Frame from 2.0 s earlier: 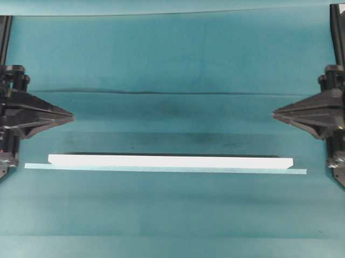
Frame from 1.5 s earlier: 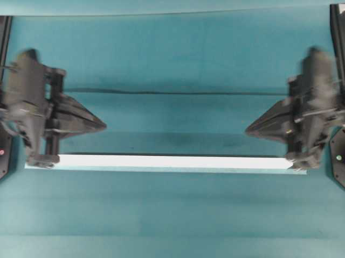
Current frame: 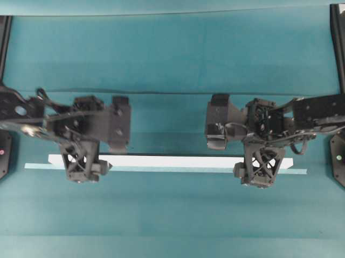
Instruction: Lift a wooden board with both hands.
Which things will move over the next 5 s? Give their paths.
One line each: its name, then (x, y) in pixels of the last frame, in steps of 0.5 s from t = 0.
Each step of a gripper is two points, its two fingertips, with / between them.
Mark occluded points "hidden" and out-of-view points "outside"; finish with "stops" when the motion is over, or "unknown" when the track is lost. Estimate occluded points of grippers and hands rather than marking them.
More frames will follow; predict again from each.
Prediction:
long white wooden board: (170, 162) (170, 162) (170, 162) (170, 161) (170, 161) (170, 161) (169, 152) (169, 144) (172, 132) (175, 119) (179, 104)
robot's left gripper: (117, 131)/(115, 169) (119, 138)/(118, 173) (114, 138)/(115, 172) (115, 140)/(117, 171) (116, 155)/(117, 161) (114, 154)/(115, 161) (109, 147)/(110, 154) (105, 136)/(106, 144) (103, 126)/(104, 135) (101, 110)/(102, 120) (97, 93)/(98, 103)
robot's right gripper: (234, 174)/(237, 136) (228, 177)/(231, 141) (228, 179)/(230, 145) (228, 177)/(230, 148) (229, 167)/(230, 158) (229, 168)/(230, 158) (235, 160)/(235, 150) (240, 151)/(241, 140) (249, 142)/(250, 130) (260, 126)/(261, 113) (269, 108)/(270, 93)

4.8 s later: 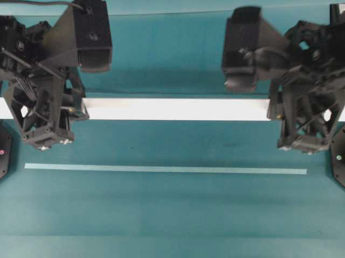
long white wooden board: (177, 109) (182, 98) (186, 97) (186, 111) (182, 127) (177, 138) (172, 145) (169, 152) (170, 156) (170, 159) (170, 161)
robot's left gripper: (96, 99)/(98, 110) (96, 88)/(98, 99) (100, 87)/(102, 98) (108, 104)/(110, 113) (111, 122)/(113, 130) (111, 132)/(112, 140) (109, 139)/(111, 146) (108, 143)/(109, 150) (111, 146)/(113, 153) (112, 149)/(113, 156) (112, 153)/(114, 160)
robot's right gripper: (263, 115)/(265, 102) (272, 101)/(273, 87) (275, 101)/(277, 86) (267, 116)/(269, 103) (255, 131)/(256, 119) (246, 142)/(247, 132) (237, 149)/(238, 139) (230, 158)/(230, 149) (231, 165)/(232, 155) (230, 166)/(231, 157) (232, 168)/(232, 159)

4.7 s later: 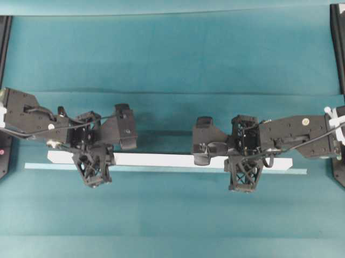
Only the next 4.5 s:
robot's left gripper: (111, 151)/(113, 158) (112, 153)/(114, 160) (115, 154)/(116, 161) (115, 151)/(117, 163) (114, 140)/(120, 173) (115, 129)/(117, 167) (100, 116)/(99, 159) (79, 103)/(74, 150) (73, 93)/(65, 143) (54, 84)/(43, 137)
robot's right gripper: (230, 168)/(231, 159) (232, 168)/(232, 159) (231, 168)/(231, 159) (233, 174)/(235, 151) (233, 178)/(235, 144) (229, 170)/(231, 133) (249, 158)/(249, 116) (278, 146)/(275, 99) (303, 137)/(299, 87) (322, 132)/(316, 80)

